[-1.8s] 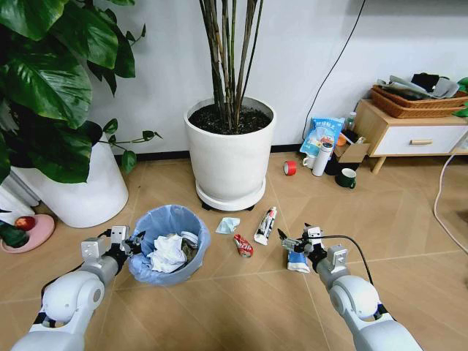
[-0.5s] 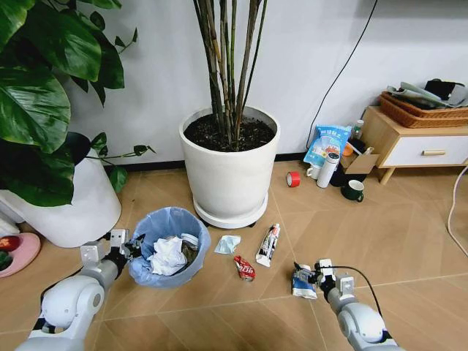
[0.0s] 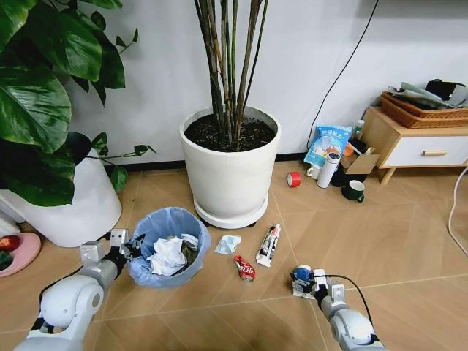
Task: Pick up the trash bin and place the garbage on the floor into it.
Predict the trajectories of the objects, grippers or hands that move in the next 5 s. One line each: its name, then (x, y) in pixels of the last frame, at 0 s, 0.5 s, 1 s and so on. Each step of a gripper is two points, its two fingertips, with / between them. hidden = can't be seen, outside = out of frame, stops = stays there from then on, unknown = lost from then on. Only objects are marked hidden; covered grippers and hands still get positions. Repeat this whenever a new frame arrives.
trash bin with blue liner: (170, 247) (170, 246) (169, 246) (166, 247) (164, 246) (167, 240) (170, 235) (171, 231) (169, 230) (167, 231) (163, 230)
blue and white paper cup: (303, 282) (303, 282) (304, 279) (303, 267) (289, 233) (244, 218) (199, 202) (171, 197) (167, 206) (156, 216) (150, 217)
robot's left gripper: (144, 237)/(144, 237) (145, 236)/(145, 236) (144, 235)/(145, 235) (140, 235)/(140, 235) (138, 236)/(139, 236) (140, 223)/(141, 223) (142, 217)/(142, 217) (145, 219)/(146, 219) (144, 219)/(144, 219) (142, 219)/(142, 219) (135, 218)/(135, 218)
robot's right gripper: (314, 272)/(292, 274) (312, 276)/(296, 278) (308, 278)/(301, 278) (306, 260)/(304, 261) (289, 219)/(287, 219) (236, 193)/(235, 194) (191, 181)/(189, 182) (169, 190)/(167, 192) (176, 191)/(161, 201) (191, 177)/(166, 192) (264, 193)/(241, 202)

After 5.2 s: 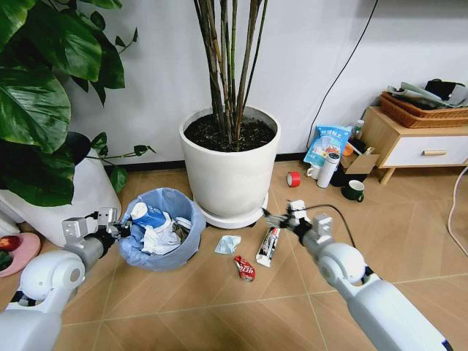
trash bin with blue liner: (162, 229) (166, 232) (166, 232) (167, 232) (167, 232) (167, 232) (169, 232) (171, 232) (174, 231) (176, 227) (174, 227)
blue and white paper cup: (150, 216) (154, 219) (155, 219) (155, 220) (155, 220) (155, 220) (157, 220) (160, 219) (163, 219) (165, 214) (163, 213)
flattened toothpaste box: (268, 245) (268, 245) (268, 245) (268, 245) (271, 244) (283, 242) (265, 227) (223, 201) (181, 175) (168, 177) (161, 191)
robot's left gripper: (136, 218)/(137, 218) (140, 220)/(140, 220) (141, 222)/(141, 222) (141, 222)/(141, 222) (141, 221)/(141, 221) (141, 221)/(141, 221) (143, 224)/(143, 224) (143, 222)/(144, 222) (148, 219)/(148, 219) (152, 211)/(152, 211) (152, 211)/(153, 211)
robot's right gripper: (288, 202)/(265, 209) (296, 229)/(275, 230) (286, 233)/(266, 234) (279, 234)/(263, 234) (274, 234)/(268, 234) (280, 236)/(279, 236) (277, 216)/(277, 216) (235, 197)/(235, 197) (170, 165)/(170, 165) (164, 170)/(164, 170) (173, 168)/(160, 178)

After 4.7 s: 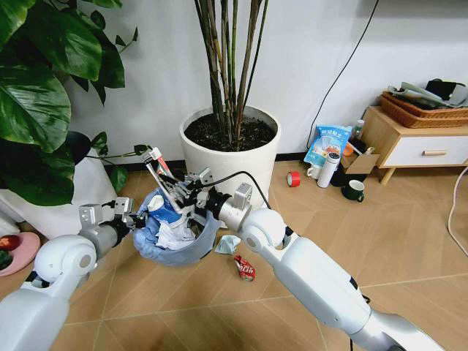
trash bin with blue liner: (177, 225) (173, 229) (168, 233) (170, 238) (173, 233) (173, 230) (174, 230) (176, 230) (177, 230) (178, 232) (184, 235)
blue and white paper cup: (166, 211) (162, 215) (157, 218) (160, 222) (163, 219) (162, 215) (165, 215) (167, 216) (167, 216) (169, 217) (175, 220)
flattened toothpaste box: (166, 181) (158, 198) (151, 215) (152, 223) (155, 219) (154, 217) (155, 218) (156, 218) (157, 218) (159, 219) (165, 222)
crushed red cola can: (245, 268) (245, 268) (245, 268) (245, 268) (245, 268) (245, 268) (245, 267) (244, 266) (247, 256) (254, 235) (249, 193)
robot's left gripper: (153, 211)/(153, 211) (152, 211)/(152, 211) (144, 218)/(144, 218) (146, 225)/(146, 225) (148, 220)/(148, 220) (147, 219)/(147, 219) (149, 218)/(149, 218) (151, 218)/(151, 218) (152, 217)/(152, 217) (154, 221)/(154, 221) (160, 222)/(160, 222)
robot's right gripper: (168, 172)/(162, 176) (183, 165)/(164, 179) (228, 176)/(206, 189) (268, 219)/(249, 230) (263, 256)/(243, 265) (261, 259)/(241, 266) (254, 263)/(234, 272) (251, 264)/(240, 270) (251, 262)/(243, 266) (259, 231)/(251, 234) (251, 190)/(242, 193)

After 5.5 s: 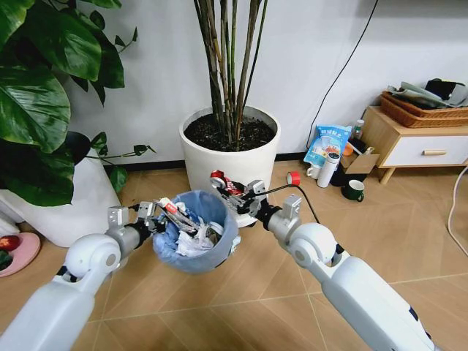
trash bin with blue liner: (195, 232) (204, 230) (196, 232) (188, 229) (186, 225) (185, 221) (182, 218) (183, 218) (185, 219) (184, 220) (180, 224)
blue and white paper cup: (186, 216) (196, 214) (188, 215) (179, 214) (176, 211) (175, 207) (172, 205) (173, 205) (174, 205) (174, 207) (171, 210)
flattened toothpaste box: (177, 216) (186, 214) (179, 217) (171, 216) (168, 213) (167, 209) (163, 207) (164, 206) (166, 207) (165, 208) (162, 211)
crushed red cola can: (227, 185) (209, 197) (208, 213) (201, 217) (199, 213) (198, 208) (195, 205) (197, 205) (198, 206) (198, 208) (193, 212)
light blue face mask: (227, 244) hidden (227, 244) (227, 244) (227, 244) (227, 244) (227, 244) (227, 244) (227, 244) (235, 237) (246, 228)
robot's left gripper: (173, 216)/(174, 216) (181, 214)/(181, 214) (177, 215)/(177, 215) (161, 216)/(161, 216) (162, 213)/(162, 213) (158, 210)/(158, 210) (157, 207)/(157, 207) (158, 207)/(158, 207) (160, 207)/(160, 207) (160, 208)/(160, 208) (156, 212)/(156, 212)
robot's right gripper: (228, 183)/(219, 188) (213, 195)/(202, 201) (224, 186)/(202, 198) (265, 200)/(244, 209) (263, 230)/(244, 238) (243, 232)/(224, 239) (244, 237)/(225, 244) (238, 240)/(220, 248) (233, 243)/(225, 246) (238, 238)/(238, 238) (250, 230)/(250, 230)

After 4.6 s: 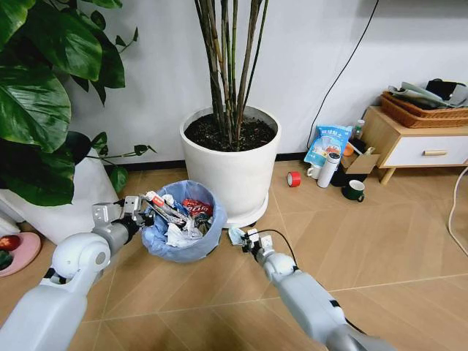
blue and white paper cup: (174, 207) (170, 211) (173, 214) (182, 209) (185, 206) (184, 205) (182, 205) (178, 206) stops
flattened toothpaste box: (165, 208) (161, 212) (165, 216) (174, 210) (176, 207) (174, 206) (172, 206) (168, 207) stops
light blue face mask: (238, 235) (248, 226) (244, 196) (205, 188) (189, 190) (187, 200) (186, 211) (186, 225) (185, 230) stops
robot's left gripper: (159, 209)/(159, 209) (154, 213)/(154, 213) (160, 215)/(160, 215) (171, 210)/(171, 210) (170, 206)/(170, 206) (169, 205)/(169, 205) (169, 205)/(169, 205) (163, 206)/(163, 206) stops
robot's right gripper: (242, 237)/(242, 237) (253, 226)/(253, 226) (249, 196)/(248, 196) (205, 181)/(205, 181) (201, 186)/(195, 190) (208, 184)/(189, 196) (213, 183)/(191, 198) (221, 179)/(198, 193) (269, 193)/(245, 204) (277, 201)/(252, 212) (275, 209)/(250, 221)

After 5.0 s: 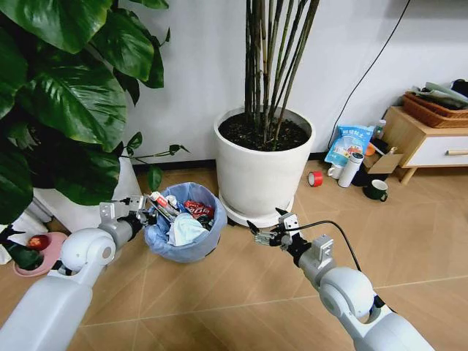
robot's right gripper: (275, 209)/(250, 221) (272, 211)/(248, 224) (274, 213)/(250, 225) (277, 216)/(252, 228) (279, 217)/(254, 230) (276, 220)/(251, 233) (281, 222)/(256, 236) (284, 226)/(260, 239) (288, 225)/(263, 239) (291, 225)/(266, 237) (319, 218)/(293, 227)

